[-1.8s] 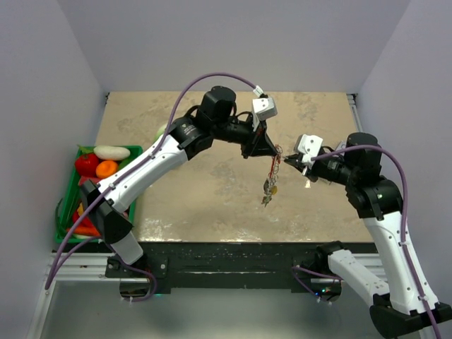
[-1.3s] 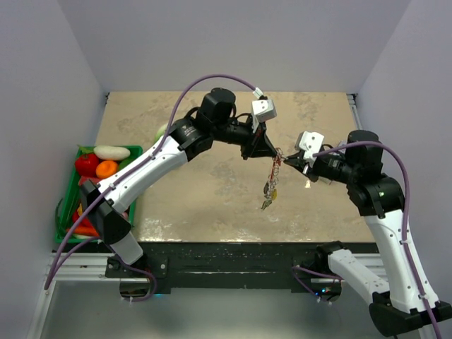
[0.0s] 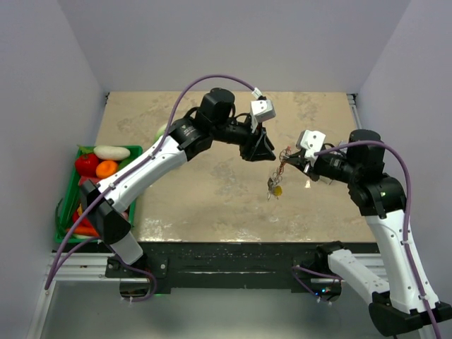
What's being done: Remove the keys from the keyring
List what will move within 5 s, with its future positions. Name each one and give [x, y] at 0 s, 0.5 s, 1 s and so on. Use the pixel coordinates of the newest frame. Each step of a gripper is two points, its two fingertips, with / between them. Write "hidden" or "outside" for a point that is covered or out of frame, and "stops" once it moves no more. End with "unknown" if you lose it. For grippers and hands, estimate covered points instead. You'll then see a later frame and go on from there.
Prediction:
red-handled keyring with tagged keys: [278, 174] [276, 180] [275, 181] [274, 181] [274, 181] [274, 183] [277, 188] [276, 178] [278, 179] stops
robot's left gripper: [273, 149]/[275, 157] [273, 149]/[276, 161] [277, 156]/[278, 165] [278, 166]/[276, 173] [279, 161]/[278, 168] [278, 158]/[278, 163] [278, 161]/[277, 164] [277, 158]/[276, 166] [278, 158]/[276, 166] [281, 162]/[279, 170] [282, 161]/[280, 169]

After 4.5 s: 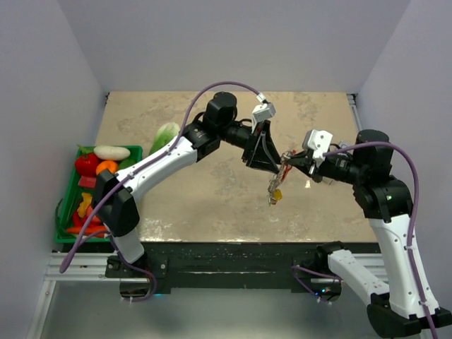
red-handled keyring with tagged keys: [280, 177] [280, 177] [279, 180] [277, 184] [277, 182] [280, 185] [282, 191] stops
robot's left gripper: [281, 162]/[279, 170] [282, 162]/[280, 168] [282, 162]/[281, 165] [282, 163]/[282, 163] [280, 165]/[280, 165] [282, 170]/[282, 170] [284, 171]/[284, 171] [285, 171]/[285, 171] [286, 173]/[286, 173] stops
robot's right gripper: [287, 158]/[288, 157] [287, 159]/[288, 158] [288, 158]/[288, 157] [288, 157]/[288, 156] [288, 158]/[288, 157] [288, 160]/[288, 160] [291, 162]/[291, 161] [295, 165]/[295, 164] [296, 165]/[296, 164] [293, 166]/[293, 165] [294, 165]/[293, 158]

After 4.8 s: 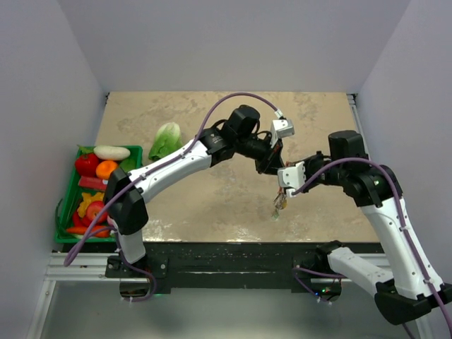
red-handled keyring with tagged keys: [282, 191] [284, 190] [284, 187] [279, 181] [276, 172] [275, 175] [274, 180] [268, 176] [270, 174] [270, 180] [270, 182]
robot's left gripper: [287, 175]/[287, 175] [289, 179]/[289, 179] [287, 176]/[287, 176] [281, 163]/[281, 163] [279, 160]/[279, 160] [277, 159]/[277, 159] [276, 160]/[276, 160] [274, 161]/[274, 161] [271, 150]/[272, 160] [271, 145]/[271, 158] [275, 162]/[275, 163]
robot's right gripper: [293, 166]/[292, 163] [292, 167]/[290, 154] [294, 158]/[296, 149] [279, 181]/[280, 174] [282, 172]/[283, 165] [283, 161]/[285, 155] [281, 158]/[282, 155] [278, 157]/[278, 157] [281, 158]/[281, 158] [279, 163]/[279, 163] [279, 163]/[279, 163]

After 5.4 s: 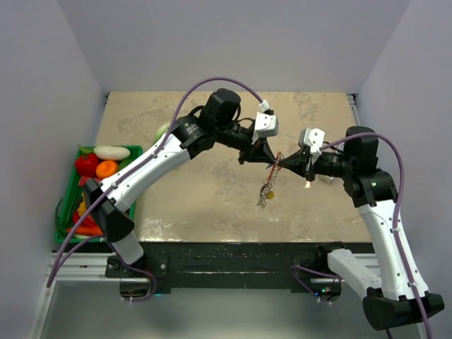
red-handled keyring with tagged keys: [270, 182] [268, 179] [268, 174] [280, 157] [267, 172] [253, 186] [235, 204] stops
robot's left gripper: [275, 162]/[275, 162] [274, 158]/[274, 158] [273, 148]/[273, 148] [275, 144]/[275, 144] [273, 149]/[273, 149] [274, 149]/[274, 149] [274, 149]/[274, 149] [225, 187]/[226, 199] [224, 206]/[224, 215] [219, 212]/[219, 219] [223, 215]/[222, 219]
robot's right gripper: [279, 162]/[279, 162] [278, 157]/[278, 157] [279, 146]/[279, 146] [279, 133]/[279, 133] [277, 137]/[277, 137] [281, 150]/[282, 149] [284, 151]/[285, 149] [286, 179]/[288, 170] [288, 181]/[291, 171] stops

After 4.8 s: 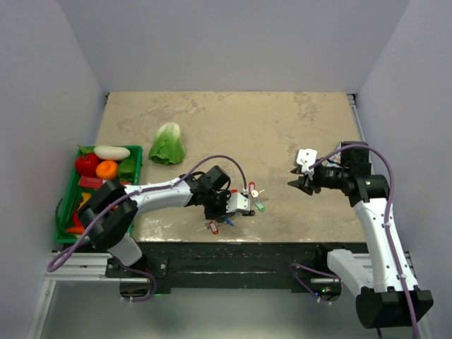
red-handled keyring with tagged keys: [234, 206] [234, 206] [242, 198] [249, 199] [258, 192] [260, 187] [260, 183] [257, 171] [260, 162] [262, 162] [259, 160]
robot's left gripper: [222, 214]/[222, 219] [224, 218]/[224, 218] [238, 201]/[238, 201] [249, 187]/[249, 187] [256, 179]/[256, 179] [257, 171]/[257, 171] [256, 166]/[256, 166] [257, 156]/[257, 156] [256, 147]/[256, 147] [256, 143]/[256, 143] [257, 143]/[257, 143]
robot's right gripper: [288, 183]/[291, 172] [288, 184]/[291, 173] [287, 186]/[290, 176] [282, 194]/[282, 181] [273, 192]/[273, 178] [270, 177]/[272, 165] [281, 164]/[281, 150] [276, 181]/[272, 155] [285, 165]/[286, 153] [285, 148]/[294, 131] [263, 151]/[272, 132]

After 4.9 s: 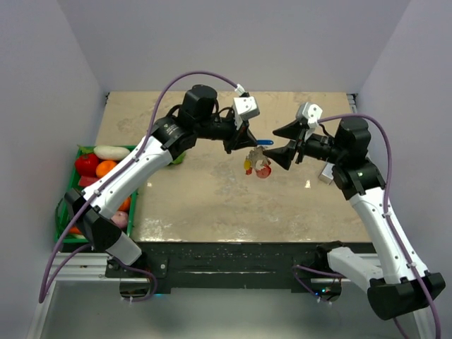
red-handled keyring with tagged keys: [258, 160] [263, 161] [261, 155] [260, 160] [261, 161] [261, 162] [261, 166] [259, 167] [256, 173] stops
robot's left gripper: [257, 143]/[257, 143] [259, 143]/[259, 143] [259, 143]/[259, 143] [258, 144]/[258, 144] [258, 146]/[258, 146] [258, 147]/[258, 147] [257, 146]/[257, 146] [256, 149]/[256, 149] [256, 153]/[256, 153] stops
robot's right gripper: [264, 151]/[273, 132] [261, 151]/[272, 134] [265, 145]/[267, 142] [268, 146]/[269, 145] [268, 147]/[269, 146] [266, 147]/[267, 146] [267, 155]/[268, 151] [272, 151]/[274, 136] [271, 154]/[272, 141] [259, 154]/[259, 147] [259, 158]/[259, 153]

